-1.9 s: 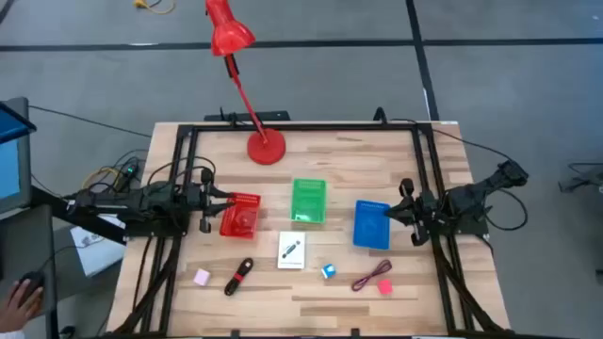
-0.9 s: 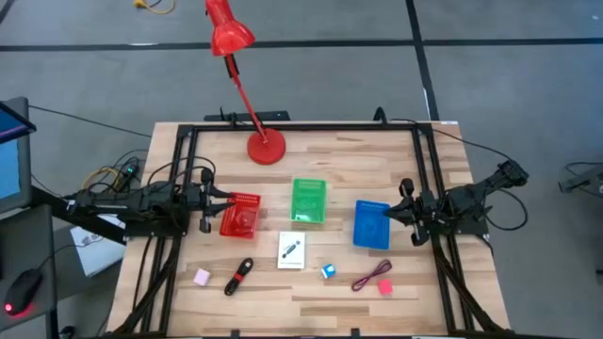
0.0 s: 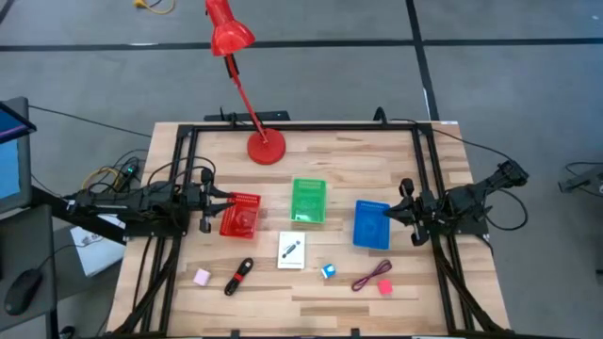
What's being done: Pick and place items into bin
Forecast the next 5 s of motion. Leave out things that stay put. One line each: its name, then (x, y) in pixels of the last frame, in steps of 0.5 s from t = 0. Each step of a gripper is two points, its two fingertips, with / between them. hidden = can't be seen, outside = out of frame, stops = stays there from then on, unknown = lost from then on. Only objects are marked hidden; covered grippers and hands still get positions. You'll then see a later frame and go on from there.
robot's left gripper: (236, 197)/(236, 203) (236, 197)/(236, 203) (236, 197)/(236, 203) (236, 197)/(236, 203) (236, 197)/(236, 202) (236, 200)/(235, 204) (236, 198)/(235, 202) (232, 178)/(233, 182) stops
robot's right gripper: (383, 212)/(383, 212) (383, 212)/(383, 212) (383, 212)/(383, 212) (383, 213)/(383, 213) (383, 213)/(383, 213) (383, 212)/(383, 212) (384, 209)/(384, 209) (386, 209)/(386, 209) (385, 217)/(384, 215) (378, 264)/(379, 262) (385, 287)/(387, 283)

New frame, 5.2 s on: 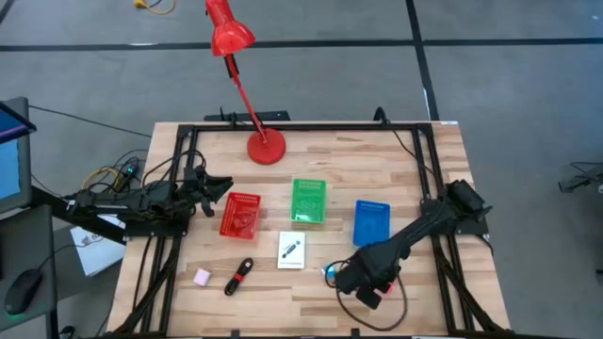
robot's right gripper: (389, 283)/(391, 279) (383, 280)/(387, 278) (385, 292)/(389, 290) (389, 289)/(395, 288) (388, 291)/(398, 290) (381, 296)/(391, 294) (383, 293)/(398, 292) (381, 288)/(395, 287) (379, 286)/(393, 285) (378, 283)/(392, 282) (381, 279)/(390, 279)

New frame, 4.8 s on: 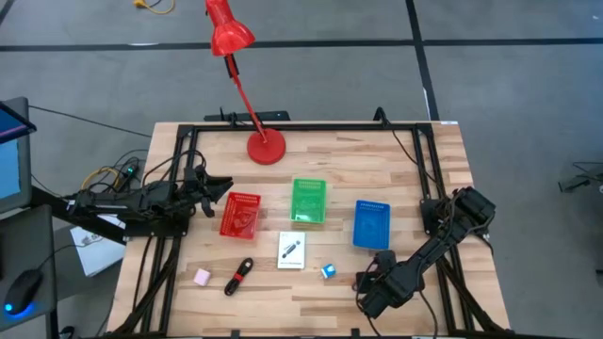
robot's left gripper: (232, 179)/(233, 182) (232, 179)/(233, 182) (232, 179)/(233, 182) (232, 179)/(233, 182) (232, 179)/(233, 182) (232, 179)/(233, 182) (232, 179)/(233, 182) (232, 178)/(233, 182) (226, 167)/(228, 170) (221, 179)/(220, 184) (236, 205)/(235, 211)
robot's right gripper: (380, 281)/(392, 280) (382, 283)/(392, 281) (391, 256)/(402, 254) (375, 222)/(385, 219) (367, 219)/(376, 217) (364, 222)/(374, 219) (361, 220)/(371, 216) (358, 225)/(365, 217) (331, 281)/(333, 270) (332, 286)/(333, 275) (331, 276)/(331, 266)

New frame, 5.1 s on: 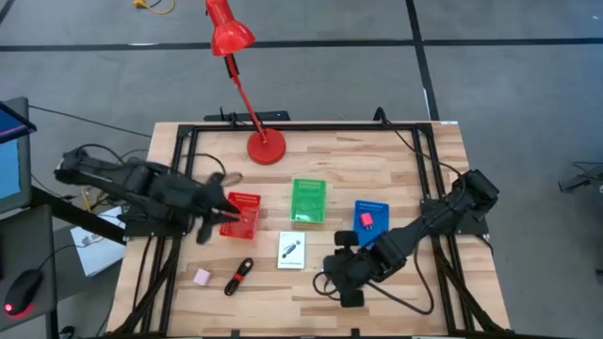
robot's left gripper: (242, 214)/(241, 220) (252, 229)/(250, 238) stops
robot's right gripper: (333, 279)/(332, 269) (329, 270)/(329, 262) (331, 275)/(329, 265) (329, 281)/(325, 265) (326, 280)/(323, 266) (325, 275)/(322, 261) (328, 271)/(325, 263) (345, 258)/(344, 249) (365, 240)/(366, 231) (378, 232)/(380, 222) (371, 238)/(373, 230)

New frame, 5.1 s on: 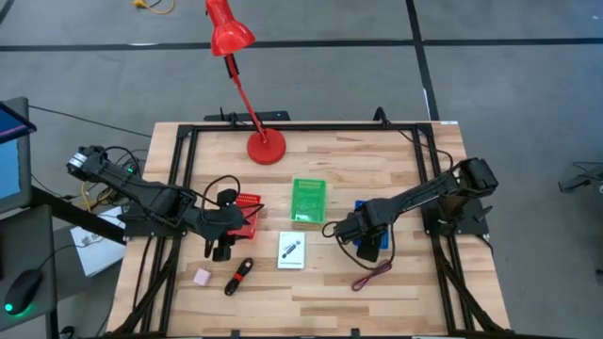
robot's left gripper: (251, 225)/(250, 236) (251, 225)/(250, 236) (245, 220)/(244, 232) (203, 256)/(206, 266) (190, 267)/(194, 276) (191, 269)/(195, 278) (199, 272)/(207, 278) (200, 273)/(209, 278) (198, 272)/(206, 279) (188, 279)/(202, 284) (198, 275)/(214, 281)
robot's right gripper: (372, 239)/(375, 231) (370, 236)/(374, 225) (369, 232)/(373, 221) (320, 232)/(324, 219) (310, 239)/(313, 227) (308, 236)/(311, 224) (308, 237)/(312, 225) (317, 234)/(321, 222) (314, 224)/(318, 212) (314, 215)/(317, 204) (314, 213)/(317, 202)

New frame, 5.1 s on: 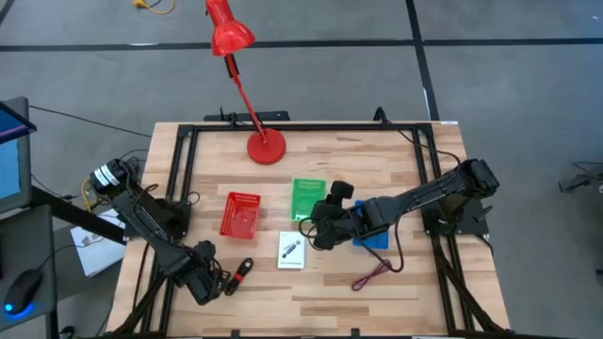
pale pink charger plug: hidden hidden (226, 264) (275, 240) (319, 235) (362, 229) (367, 230) (363, 233) (358, 235) stops
robot's left gripper: (198, 275)/(214, 281) (201, 273)/(215, 278) (217, 275)/(226, 280) (291, 225)/(297, 234) (344, 208)/(346, 219) (377, 228)/(378, 239) (371, 221)/(372, 232) (363, 228)/(364, 240) (361, 228)/(360, 241) (366, 226)/(364, 243) (369, 221)/(365, 239)
robot's right gripper: (314, 213)/(317, 202) (317, 212)/(321, 201) (350, 206)/(358, 197) (365, 225)/(373, 216) (382, 263)/(389, 254) (381, 273)/(388, 263) (378, 277)/(384, 268) stops

